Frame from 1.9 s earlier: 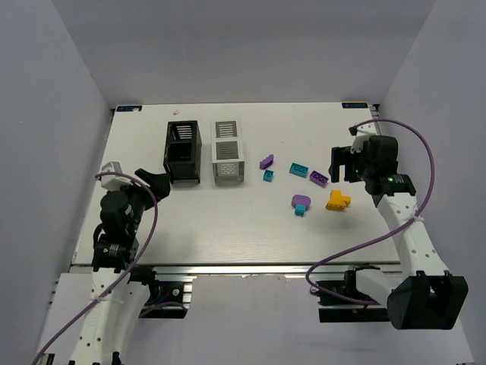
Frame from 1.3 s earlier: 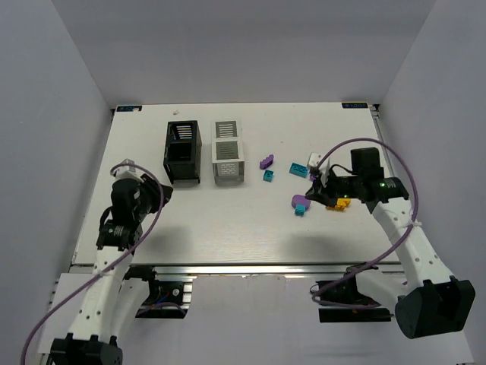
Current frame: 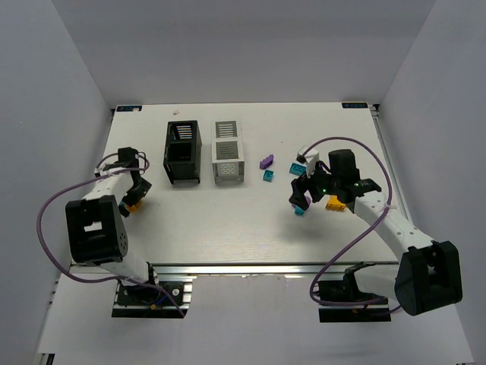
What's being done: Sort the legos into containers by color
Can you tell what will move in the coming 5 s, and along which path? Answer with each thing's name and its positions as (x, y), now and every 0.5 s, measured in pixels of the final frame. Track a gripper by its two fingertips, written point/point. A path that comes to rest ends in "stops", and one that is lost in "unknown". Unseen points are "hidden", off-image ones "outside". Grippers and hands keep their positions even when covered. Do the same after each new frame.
orange lego piece: (133, 205) (134, 203) (139, 202) (156, 200) (187, 198) (232, 212) (240, 218) (243, 214) (245, 211) (242, 207) (242, 214)
teal rounded lego: (125, 202) hidden hidden hidden (184, 186) (229, 200) (239, 207) (242, 203) (244, 199) (242, 195) (241, 172)
robot's left gripper: (126, 215)/(141, 197) (127, 209)/(140, 195) (129, 207)/(140, 194) (155, 207)/(165, 193) (189, 200)/(197, 189) (228, 216)/(241, 218) (229, 215)/(244, 223) (231, 208)/(247, 216) (233, 208)/(250, 216) (232, 204)/(249, 212) (231, 209)/(248, 217)
robot's right gripper: (289, 200)/(304, 185) (289, 198)/(303, 183) (290, 198)/(303, 182) (285, 201)/(291, 191) (270, 214)/(270, 194) (253, 183)/(255, 161) (247, 184)/(256, 177) (240, 196)/(250, 194) (237, 198)/(242, 197) (235, 191)/(240, 191) (239, 172)/(243, 172)

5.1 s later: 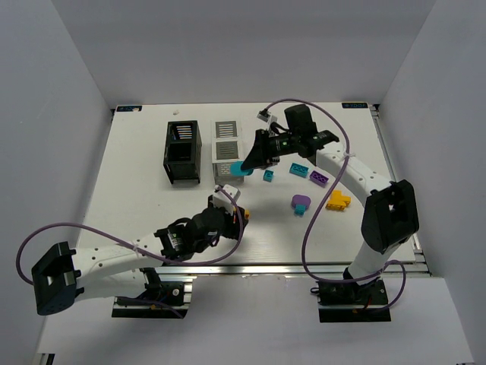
orange lego piece: (242, 214) (232, 205) (215, 180) (198, 154) (186, 147) (178, 150) (179, 148) (180, 148) (183, 155) (181, 166) (181, 166)
teal rounded lego: (241, 169) (243, 139) (233, 141) (230, 142) (228, 150) (226, 160) stops
robot's left gripper: (231, 211)/(247, 219) (220, 205)/(237, 208) (205, 186)/(222, 181) (193, 159)/(209, 150) (176, 157)/(190, 145) (170, 153)/(185, 142) (172, 151)/(186, 141) (173, 149)/(187, 140) (171, 149)/(188, 137) (177, 140)/(177, 140) (168, 180)/(187, 167)
robot's right gripper: (240, 168)/(244, 168) (243, 141)/(248, 136) (235, 144)/(238, 137) (231, 145)/(234, 137) (228, 156)/(234, 136) (243, 151)/(248, 135) (258, 161)/(266, 145) (258, 163)/(267, 145) (259, 164)/(269, 145) (266, 161)/(274, 146) (286, 173)/(300, 157)

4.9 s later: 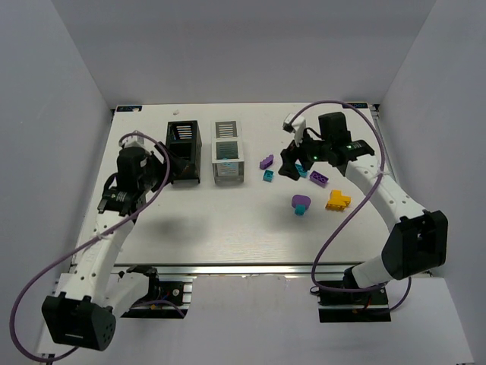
purple rectangular lego brick: (319, 179) (319, 179) (319, 179) (319, 179) (319, 179) (319, 179) (301, 160) (262, 136) (227, 118) (224, 114) hidden
robot's left gripper: (168, 174)/(186, 162) (171, 188)/(188, 176) (170, 195)/(187, 182) (166, 197)/(183, 183) (165, 198)/(182, 184) (165, 198)/(182, 184) (165, 196)/(182, 181) (164, 190)/(180, 176) stops
robot's right gripper: (279, 171)/(291, 155) (309, 178)/(325, 164) (314, 184)/(330, 171) (313, 181)/(325, 169) (312, 183)/(322, 173) (315, 182)/(320, 178) (308, 163)/(312, 158) (251, 132)/(253, 124) (221, 124)/(225, 118) (219, 118)/(224, 112) (219, 127)/(227, 115)

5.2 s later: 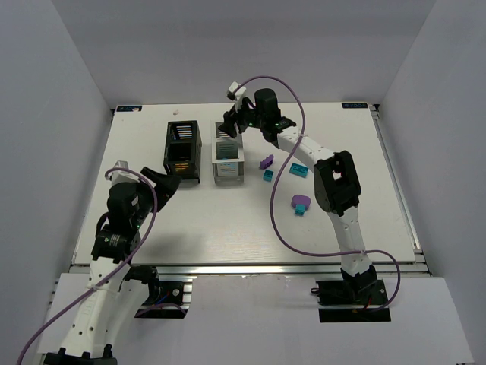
purple rounded lego: (301, 202) (301, 202) (301, 202) (301, 202) (301, 202) (301, 202) (301, 202) (301, 202) (301, 202) hidden (284, 187)
small teal square lego: (300, 210) (300, 210) (300, 210) (300, 210) (300, 210) (300, 210) (300, 210) (300, 210) hidden hidden (282, 196)
robot's left gripper: (167, 190)/(179, 177) (191, 182)/(196, 177) (232, 186)/(245, 182) (236, 186)/(255, 181) (238, 194)/(256, 189) (230, 200)/(249, 194) (220, 203)/(239, 195) (221, 203)/(239, 195) (223, 202)/(241, 193) (225, 201)/(241, 192) (239, 199)/(253, 191)
robot's right gripper: (219, 128)/(228, 115) (254, 128)/(261, 113) (316, 178)/(331, 162) (331, 200)/(346, 186) (319, 202)/(325, 184) (305, 190)/(305, 171) (298, 213)/(298, 194) (298, 211)/(300, 192) (298, 211)/(300, 196) (295, 214)/(297, 200) (276, 188)/(277, 176)

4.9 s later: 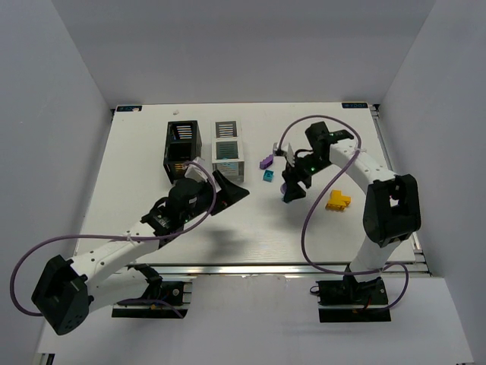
purple rounded lego: (289, 189) (274, 182) (272, 187) (271, 190) (271, 193) (260, 191) (246, 178) (233, 164) (229, 154) (228, 152) (230, 156)
small teal square lego: (287, 198) (271, 192) (269, 197) (269, 200) (270, 203) (258, 200) (244, 189) (234, 175) (231, 166) (231, 164) (233, 167)
robot's left gripper: (233, 200)/(248, 192) (252, 190)/(265, 183) (259, 190)/(271, 184) (267, 191)/(273, 187) (268, 191)/(273, 189) (255, 188)/(260, 186) (233, 180)/(240, 178) (222, 163)/(228, 162) (218, 154)/(222, 153) stops
robot's right gripper: (284, 200)/(286, 188) (271, 194)/(269, 182) (269, 199)/(266, 185) (268, 205)/(265, 192) (269, 207)/(265, 190) (270, 203)/(268, 184) (274, 191)/(279, 169) (256, 203)/(257, 189) (237, 196)/(240, 183) (228, 186)/(231, 176) (228, 185)/(225, 173)

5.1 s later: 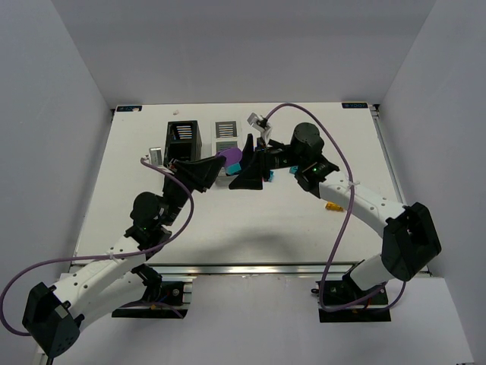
purple rounded lego: (230, 157) (231, 158) (231, 158) (225, 152) (215, 142) (217, 140) (225, 134) (227, 126) (225, 134) stops
small teal square lego: (233, 168) (234, 170) (234, 171) (235, 176) (243, 179) (255, 176) (260, 173) (262, 170) (261, 171) (246, 157) (235, 147)
robot's left gripper: (220, 155)/(224, 156) (221, 158)/(225, 159) (221, 157)/(224, 158) (217, 152)/(222, 153) (196, 139)/(203, 136) (206, 140)/(214, 137) (218, 129)/(225, 125) (220, 123)/(227, 120) (213, 128)/(228, 120) (182, 137)/(202, 125) (170, 182)/(187, 168)
robot's right gripper: (228, 185)/(225, 173) (230, 179)/(227, 168) (230, 174)/(229, 168) (232, 180)/(231, 175) (239, 186)/(240, 180) (253, 180)/(257, 173) (258, 177)/(261, 169) (260, 175)/(264, 168) (259, 175)/(263, 168) (244, 161)/(247, 153) (233, 149)/(236, 141)

